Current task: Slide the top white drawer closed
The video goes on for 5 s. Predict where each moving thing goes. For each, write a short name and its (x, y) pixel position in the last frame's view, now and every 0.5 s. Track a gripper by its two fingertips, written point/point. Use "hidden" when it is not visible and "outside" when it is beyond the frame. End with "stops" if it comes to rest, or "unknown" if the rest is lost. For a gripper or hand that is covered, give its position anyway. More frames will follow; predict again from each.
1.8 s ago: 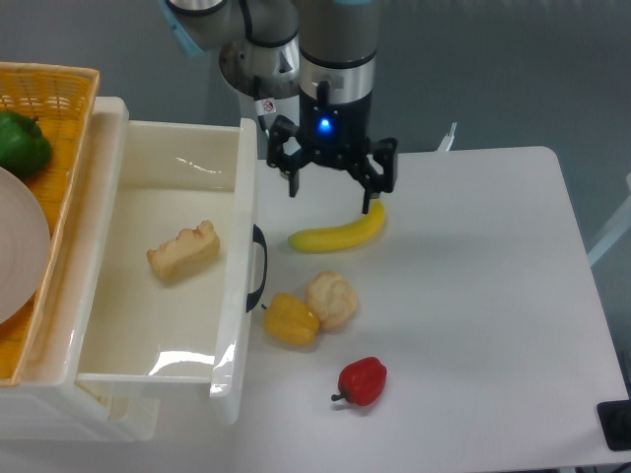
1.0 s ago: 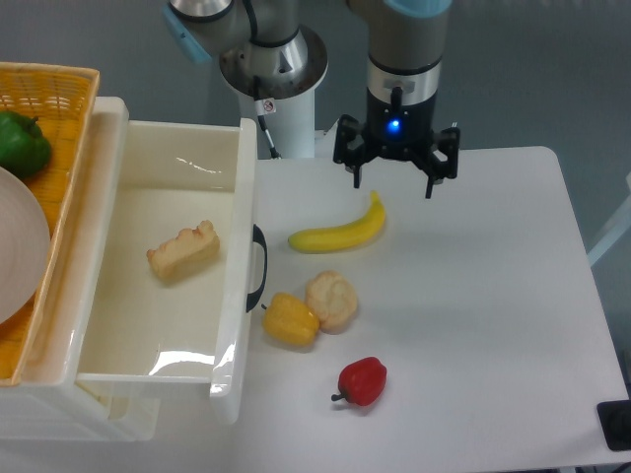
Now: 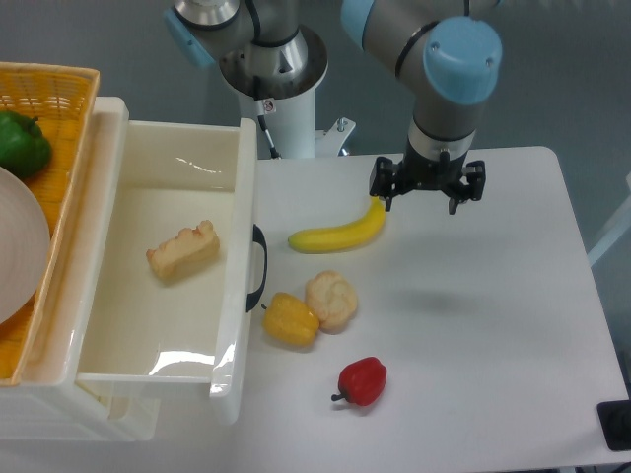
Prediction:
white drawer with black handle: (170, 262) (170, 262) (170, 262) (170, 262) (170, 262) (170, 262) (170, 262) (165, 261) (158, 262) (145, 262) (131, 262)
long tan bread piece: (183, 250) (183, 250) (183, 250) (183, 250) (183, 250) (183, 250) (183, 250) (179, 250) (173, 249) (161, 249) (147, 248)
gripper: (446, 207)/(388, 205) (429, 238)/(372, 235) (401, 270)/(345, 264) (379, 283)/(323, 278) (362, 297)/(308, 293) (351, 301)/(297, 296) (340, 303)/(285, 297) (337, 303)/(282, 296) (329, 302)/(273, 295) (316, 302)/(259, 294) (303, 301)/(245, 293)

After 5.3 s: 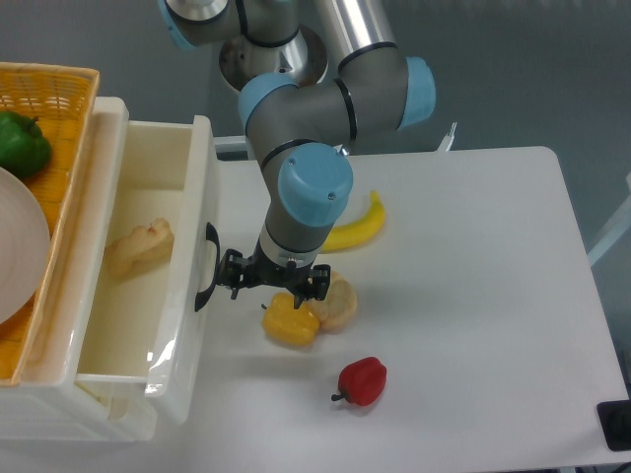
white drawer with black handle: (121, 261) (103, 260) (88, 259) (79, 259) (72, 259) (68, 259) (64, 259) stops
long tan bread piece: (138, 247) (119, 246) (104, 245) hidden hidden hidden hidden hidden hidden hidden hidden
gripper: (294, 302)/(236, 294) (276, 302)/(218, 293) (261, 301)/(202, 291) (254, 300)/(195, 290) (248, 300)/(188, 290) (242, 300)/(183, 289) (239, 299)/(179, 289) (237, 299)/(177, 289) (233, 299)/(173, 288) (236, 298)/(176, 288) (288, 295)/(227, 287)

